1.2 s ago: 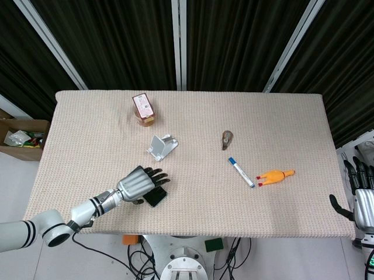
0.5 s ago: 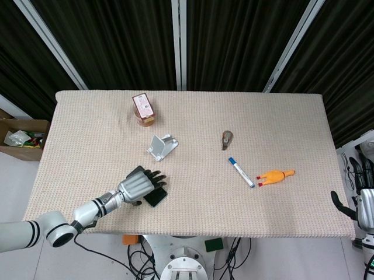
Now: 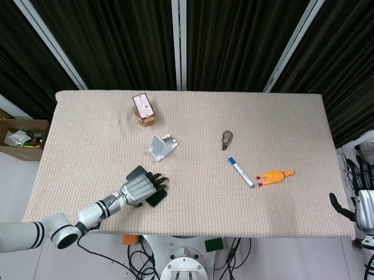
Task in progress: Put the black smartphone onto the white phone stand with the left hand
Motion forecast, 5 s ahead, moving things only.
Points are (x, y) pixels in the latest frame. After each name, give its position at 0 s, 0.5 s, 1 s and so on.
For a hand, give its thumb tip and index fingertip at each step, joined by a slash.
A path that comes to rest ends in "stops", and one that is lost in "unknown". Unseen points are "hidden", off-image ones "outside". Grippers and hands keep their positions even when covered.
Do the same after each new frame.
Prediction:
black smartphone: (147, 186) (146, 187) (147, 186) (149, 178) (138, 156) (133, 141) (151, 137) (153, 136) (153, 137) (155, 139) (157, 142)
left robot hand: (142, 204)/(167, 186) (143, 203)/(164, 187) (145, 201)/(164, 186) (149, 192)/(163, 174) (141, 169)/(145, 148) (138, 152)/(131, 130) (157, 147)/(147, 127) (159, 143)/(148, 125) (159, 144)/(148, 127) (162, 145)/(150, 128) (165, 148)/(154, 129)

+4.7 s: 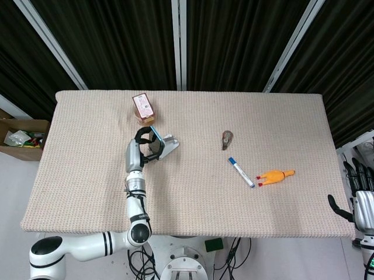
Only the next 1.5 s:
black smartphone: (155, 141) (158, 142) (163, 142) (162, 143)
robot's left hand: (154, 144) (158, 142) (159, 135) (159, 135)

